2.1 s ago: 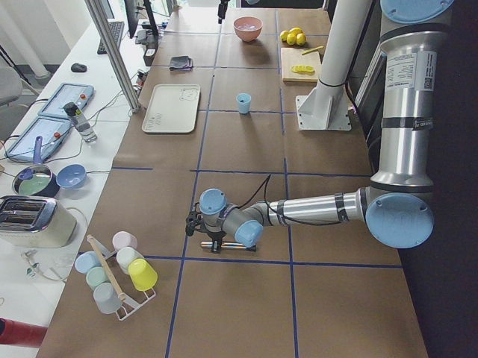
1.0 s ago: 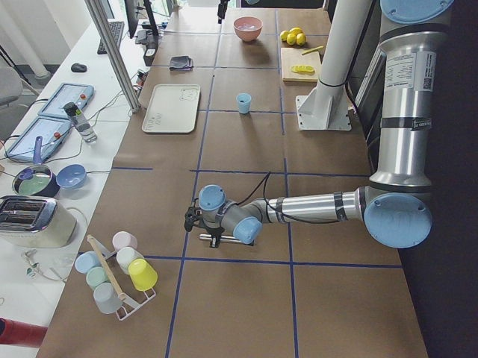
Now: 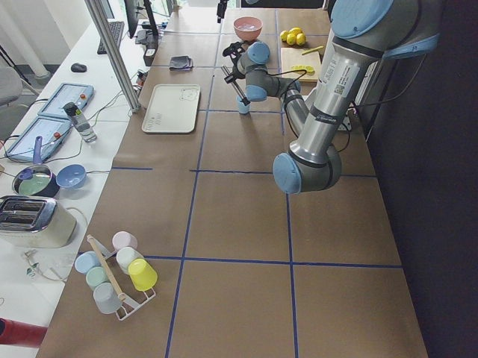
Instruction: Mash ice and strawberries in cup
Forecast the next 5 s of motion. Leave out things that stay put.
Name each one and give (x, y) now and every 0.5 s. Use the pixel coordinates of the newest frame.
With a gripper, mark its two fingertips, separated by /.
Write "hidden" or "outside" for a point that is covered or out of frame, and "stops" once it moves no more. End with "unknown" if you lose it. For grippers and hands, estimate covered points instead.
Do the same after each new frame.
steel muddler with black tip: (235, 85) (238, 70) (238, 72) (239, 76) (239, 80) (240, 82) (241, 85) (237, 87) (228, 89) (220, 91) (217, 114)
robot's left gripper: (228, 82)/(233, 80) (233, 64)/(237, 62) (231, 63)/(235, 61) (234, 67)/(238, 65) (234, 71)/(239, 69) (236, 78)/(240, 76) (238, 80)/(242, 78) (238, 73)/(243, 71) (232, 61)/(237, 59) (218, 68)/(222, 67) (204, 108)/(207, 107)

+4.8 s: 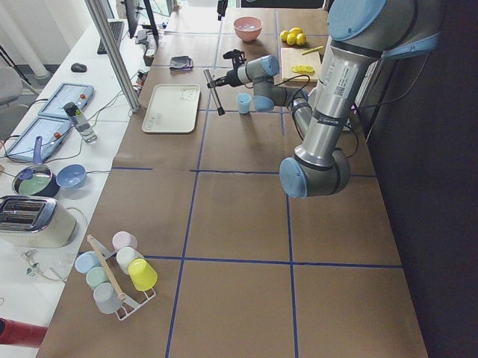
steel muddler with black tip: (214, 92) (220, 144) (226, 196) (232, 214) (237, 232) (236, 236) (235, 240) (234, 243) (234, 245) stops
robot's left gripper: (208, 86)/(212, 85) (204, 142)/(207, 139) (216, 194)/(218, 189) (227, 225)/(228, 220) (228, 237)/(229, 231) (226, 244)/(227, 238) (226, 248)/(226, 242) (225, 249)/(226, 243) (223, 252)/(224, 244) (220, 254)/(224, 235) (212, 231)/(216, 210)

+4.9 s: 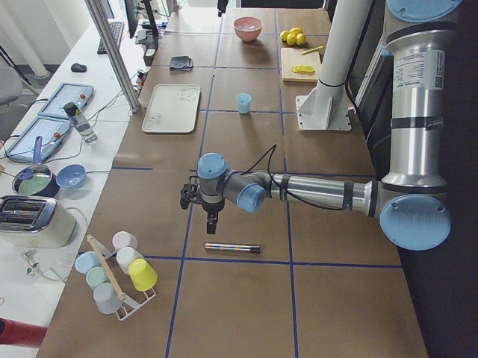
robot's left gripper: (213, 235)/(217, 214) (211, 222)/(218, 200) (217, 245)/(224, 218) (219, 250)/(224, 222) (219, 251)/(224, 223) (220, 247)/(225, 220) (221, 246)/(226, 219) (220, 245)/(226, 218) (221, 246)/(226, 219) (220, 247)/(226, 220) (222, 251)/(227, 224)
robot's right gripper: (220, 18)/(223, 14) (224, 5)/(226, 1) outside outside (243, 1)/outside (243, 3)/outside stops

